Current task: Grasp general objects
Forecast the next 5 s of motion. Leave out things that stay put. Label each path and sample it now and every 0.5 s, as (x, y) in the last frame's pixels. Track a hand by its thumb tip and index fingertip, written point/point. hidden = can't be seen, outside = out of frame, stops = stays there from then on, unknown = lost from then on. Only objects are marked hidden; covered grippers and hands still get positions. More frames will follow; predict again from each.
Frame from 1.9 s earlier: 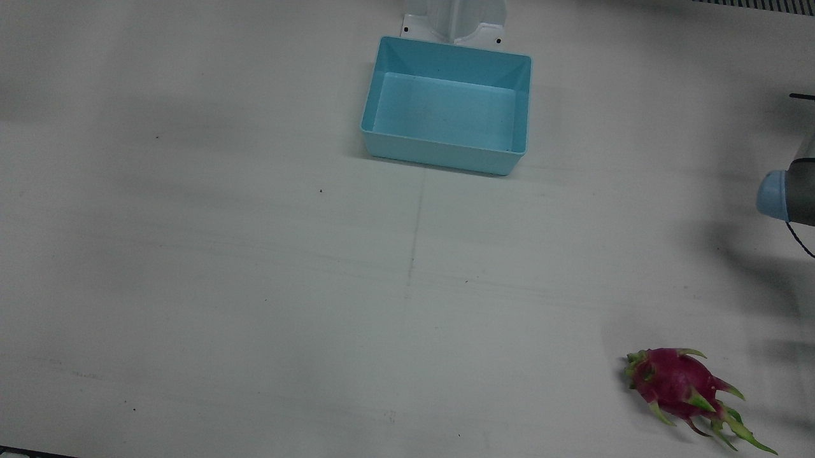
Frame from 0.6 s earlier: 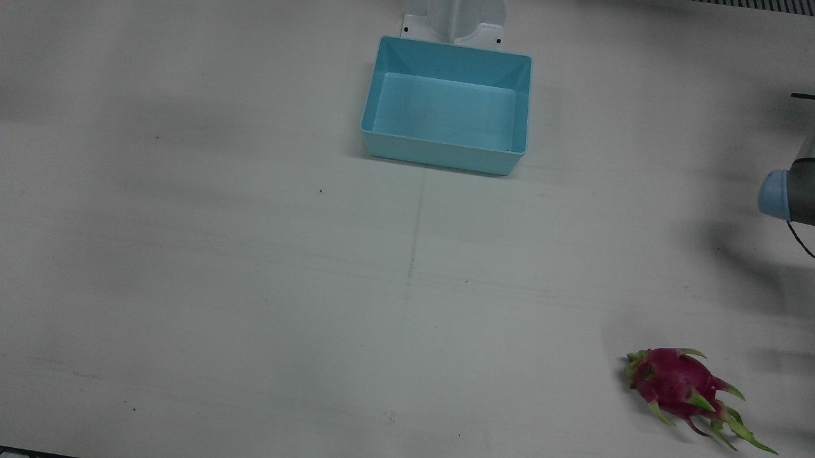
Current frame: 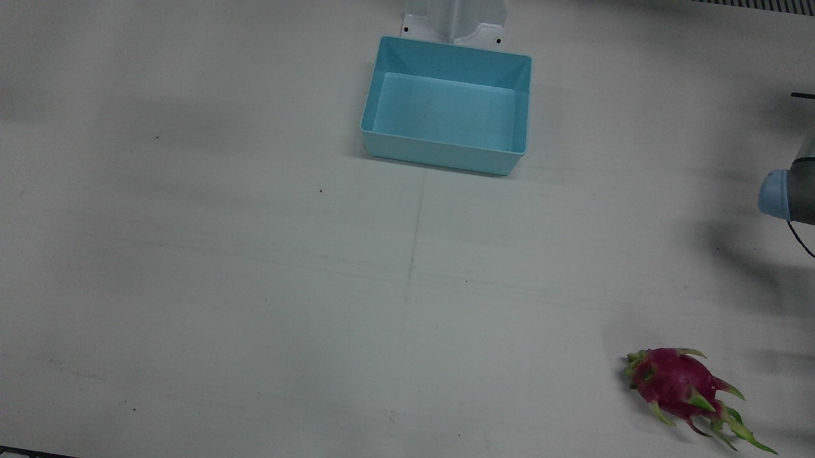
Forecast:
white five-fingered robot hand: outside outside outside outside (752, 278)/(808, 402) (712, 292)/(750, 424) (673, 306)/(692, 446) (663, 314)/(674, 450) (666, 318)/(672, 446) (665, 321)/(668, 442) (661, 321)/(662, 437)

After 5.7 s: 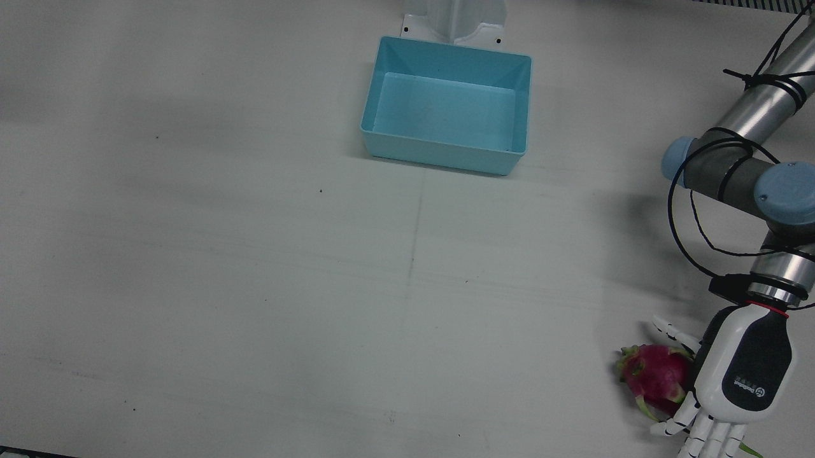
pink dragon fruit: (670, 383) (673, 381) (676, 379) (681, 374) (707, 340) (734, 307) (659, 221) (593, 145) (540, 84) (518, 67) (497, 51)
white five-fingered robot hand: (656, 322)/(653, 430) (652, 321)/(656, 423) (649, 320)/(659, 415) (649, 315)/(664, 406) (683, 272)/(687, 379) (718, 228)/(710, 351) (672, 149)/(630, 255) (622, 84)/(560, 171) (580, 33)/(504, 101) (560, 20)/(485, 65) (539, 8)/(467, 30)

